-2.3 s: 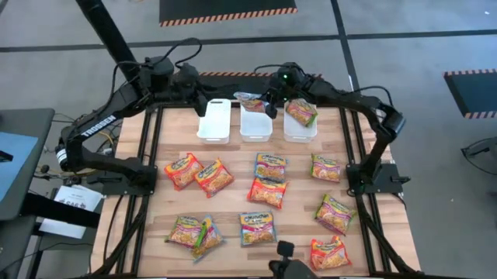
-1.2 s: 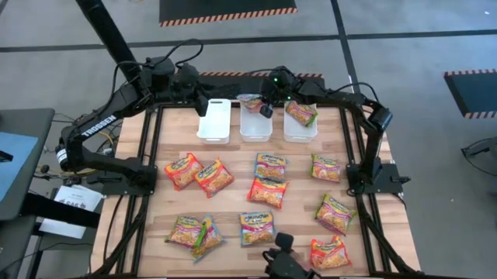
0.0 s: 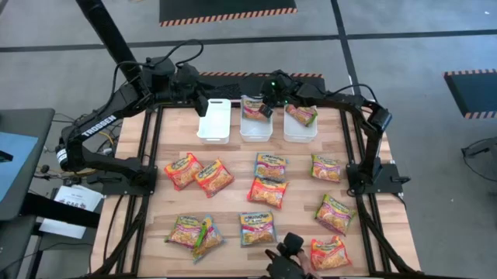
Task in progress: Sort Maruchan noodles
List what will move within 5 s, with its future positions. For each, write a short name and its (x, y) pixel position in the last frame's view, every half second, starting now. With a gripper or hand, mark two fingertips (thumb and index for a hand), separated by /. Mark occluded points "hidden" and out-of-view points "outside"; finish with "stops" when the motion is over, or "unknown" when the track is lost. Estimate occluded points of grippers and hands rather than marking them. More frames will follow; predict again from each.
hand on the right: (286, 267)/(300, 252) (288, 273)/(301, 261) (289, 277)/(303, 268) outside outside outside outside outside outside outside outside
robot's left gripper: (214, 85)/(217, 90) (212, 88)/(216, 92) (209, 104)/(212, 108) (200, 115)/(203, 119) (194, 122)/(197, 127) (193, 123)/(195, 128) (189, 128)/(191, 133) stops
robot's right gripper: (262, 98)/(266, 92) (260, 91)/(264, 84) (269, 103)/(271, 95) (277, 129)/(281, 122) (276, 158)/(280, 151) (277, 182)/(282, 175) (282, 198)/(287, 190) (301, 217)/(301, 206) (308, 239)/(308, 229) (320, 254)/(319, 242) (324, 252)/(323, 241)

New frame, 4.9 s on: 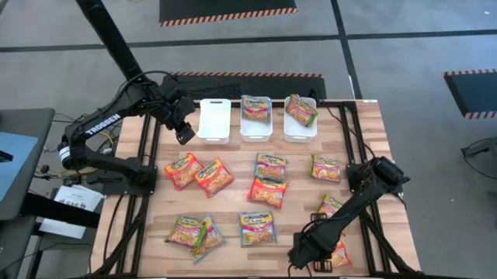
orange Maruchan noodle packet: (330, 254) (330, 254) (331, 253) (327, 248) (308, 239) (290, 213) (276, 180) (263, 147) (254, 122) (251, 111) (251, 110)
robot's left gripper: (189, 129)/(192, 133) (189, 129)/(192, 133) (189, 129)/(192, 133) (189, 129)/(192, 133) (189, 128)/(192, 133) (190, 128)/(192, 133) (188, 125)/(190, 131) (195, 123)/(198, 130) (215, 107)/(218, 114) (228, 109)/(231, 116) (239, 108)/(243, 115)
robot's right gripper: (324, 252)/(323, 240) (327, 255)/(326, 244) (325, 249)/(325, 242) (322, 244)/(322, 244) (304, 237)/(304, 237) (288, 214)/(288, 214) (271, 176)/(272, 176) (262, 145)/(262, 144) (257, 118)/(257, 118) (253, 107)/(253, 107) (256, 108)/(256, 108)

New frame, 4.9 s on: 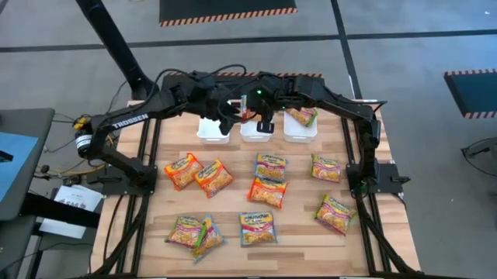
orange Maruchan noodle packet: (252, 110) (249, 112) (247, 114) (245, 114) (243, 114) (240, 111) (237, 104) (219, 95) (215, 94) (216, 98) (218, 100)
robot's left gripper: (240, 111)/(243, 118) (240, 109)/(244, 115) (240, 109)/(244, 114) (240, 109)/(243, 115) (240, 111)/(241, 113) (239, 111)/(240, 111) (227, 105)/(227, 105) (213, 96)/(213, 96) (208, 95)/(208, 95) (209, 97)/(209, 97) (213, 98)/(213, 98)
robot's right gripper: (256, 108)/(256, 108) (254, 109)/(254, 109) (251, 113)/(251, 113) (247, 113)/(247, 113) (245, 114)/(245, 114) (246, 116)/(246, 111) (254, 107)/(255, 99) (272, 89)/(275, 81) (278, 88)/(282, 80) stops

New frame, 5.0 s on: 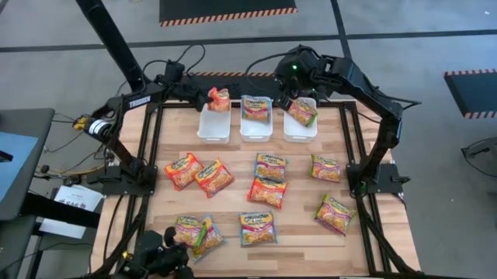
hand on the left: (177, 270)/(166, 261) (178, 266)/(167, 258) (176, 266)/(165, 258) (178, 266)/(167, 258) (179, 266)/(168, 257) (177, 264)/(166, 254) (178, 265)/(167, 254) (180, 270)/(170, 259) (177, 267)/(167, 255) (174, 265)/(163, 251) (171, 266)/(160, 250)
robot's left gripper: (213, 98)/(213, 98) (208, 96)/(210, 97) (205, 97)/(209, 100) (206, 98)/(210, 100) (207, 103)/(211, 105) (205, 95)/(208, 96) (207, 101)/(211, 102) (207, 106)/(210, 107) (205, 105)/(209, 105) (204, 101)/(208, 101) (204, 84)/(207, 84)

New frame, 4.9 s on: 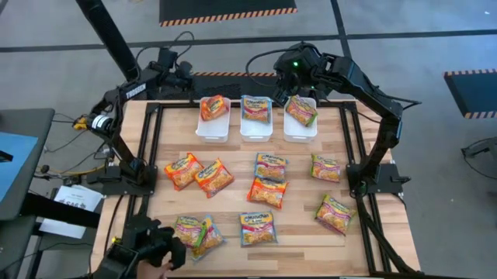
robot's left gripper: (203, 87)/(206, 87) (214, 78)/(213, 77) (223, 89)/(220, 88) (216, 104)/(213, 105) (212, 117)/(210, 120) (216, 124)/(216, 127) (217, 128)/(219, 131) (214, 133)/(216, 137) stops
robot's right gripper: (274, 80)/(279, 74) (278, 87)/(283, 80) (277, 116)/(282, 108) (280, 146)/(283, 139) (291, 168)/(293, 162) (295, 194)/(296, 188) (272, 209)/(270, 202) (256, 210)/(254, 202) (258, 219)/(256, 211) (259, 219)/(258, 212) (258, 218)/(258, 218)

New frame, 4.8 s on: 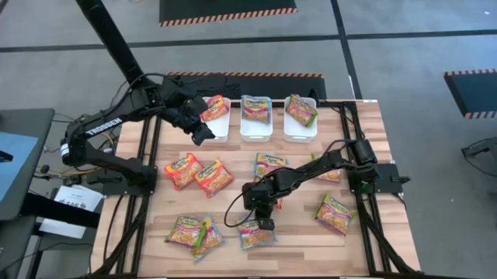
blue Maruchan noodle packet: (256, 231) (251, 209) (249, 178) (252, 137) (253, 102) (256, 92) (254, 100) (255, 106) (255, 107) (256, 113) (256, 122)
robot's left gripper: (212, 132)/(215, 136) (210, 133)/(213, 137) (209, 133)/(212, 137) (209, 129)/(212, 134) (209, 117)/(212, 122) (202, 99)/(206, 104) (199, 92)/(203, 98) stops
robot's right gripper: (259, 218)/(259, 218) (252, 207)/(252, 207) (254, 172)/(254, 172) (260, 127)/(260, 127) (258, 95)/(258, 95) (261, 86)/(261, 86) (259, 96)/(259, 96) (262, 100)/(262, 100) (262, 104)/(262, 104) (263, 104)/(264, 101) (259, 107)/(260, 103)

